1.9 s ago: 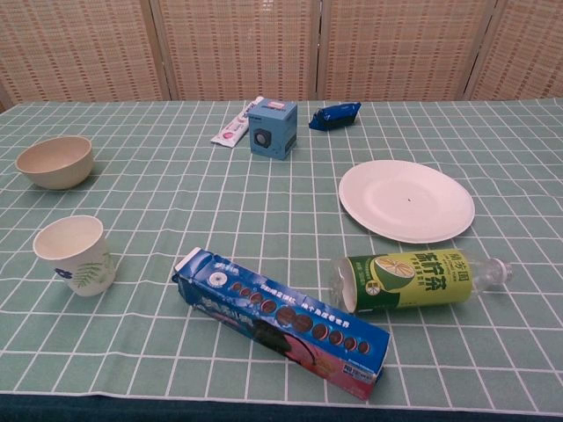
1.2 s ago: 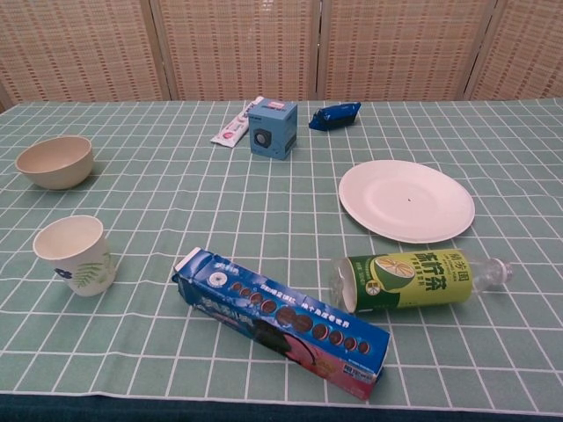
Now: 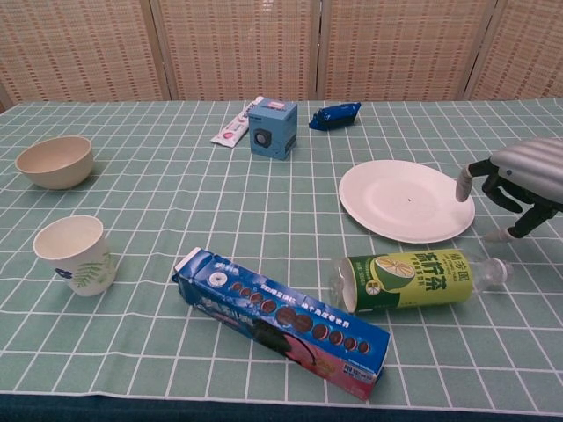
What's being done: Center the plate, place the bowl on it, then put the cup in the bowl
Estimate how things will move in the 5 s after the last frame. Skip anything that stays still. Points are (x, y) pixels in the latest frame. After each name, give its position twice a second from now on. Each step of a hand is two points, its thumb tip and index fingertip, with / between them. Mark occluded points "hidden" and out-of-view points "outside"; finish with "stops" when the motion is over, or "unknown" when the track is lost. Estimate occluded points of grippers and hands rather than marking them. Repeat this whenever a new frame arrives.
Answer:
white round plate: (406, 200) (406, 200) (398, 192) (387, 168) (326, 139) (247, 164) (216, 192) (229, 210) (230, 214) stops
right robot hand: (484, 237)/(461, 200) (457, 238)/(437, 205) (445, 222)/(432, 205) (427, 173)/(425, 165) (374, 133)/(372, 125) (294, 154)/(292, 146) (258, 187)/(251, 174) (294, 219)/(265, 174) (384, 183)/(346, 110) (477, 156)/(438, 63) outside

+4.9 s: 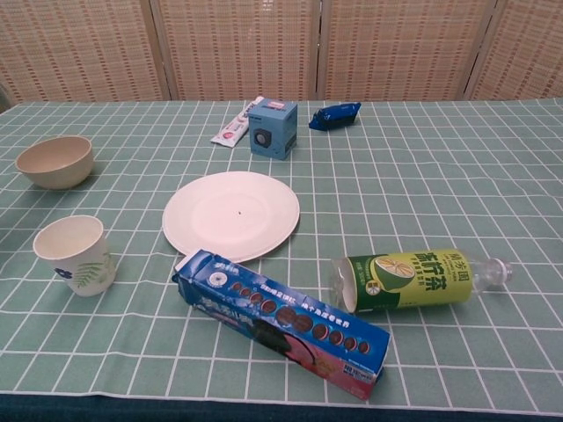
beige bowl: (55, 163) (55, 163) (55, 163) (56, 162) (60, 154) (79, 140) (154, 159) (201, 178) (216, 193) (225, 204) (223, 205)
left robot hand: (0, 145)/(9, 107) (21, 169)/(44, 145) (34, 177)/(47, 159) (44, 183)/(49, 168) (50, 182)/(48, 171) (63, 177)/(59, 171) (127, 194)/(123, 186) (171, 207)/(171, 200) (181, 211)/(190, 204) (176, 205)/(191, 195) (124, 189)/(150, 158)

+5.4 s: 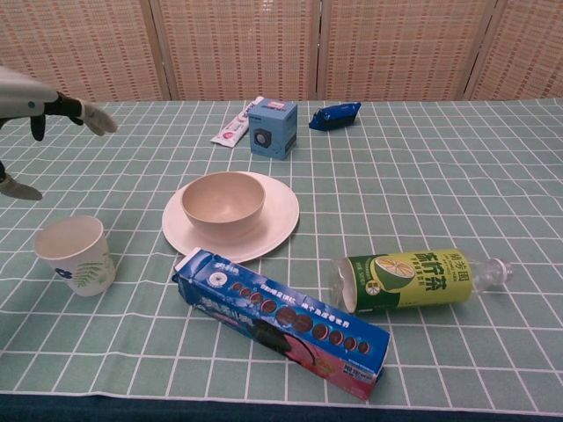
paper cup with leaf print: (77, 255) (77, 255) (77, 255) (77, 255) (72, 248) (97, 194) (165, 156) (212, 162) (212, 176) (213, 188) (223, 193)
left robot hand: (41, 197)/(102, 134) (13, 259)/(100, 177) (37, 285)/(132, 206) (60, 284)/(121, 239) (74, 269)/(109, 245) (99, 210)/(134, 187) (166, 167)/(198, 145) (217, 172)/(242, 153) (220, 188)/(242, 170) (216, 199)/(245, 172) (210, 183)/(244, 140)

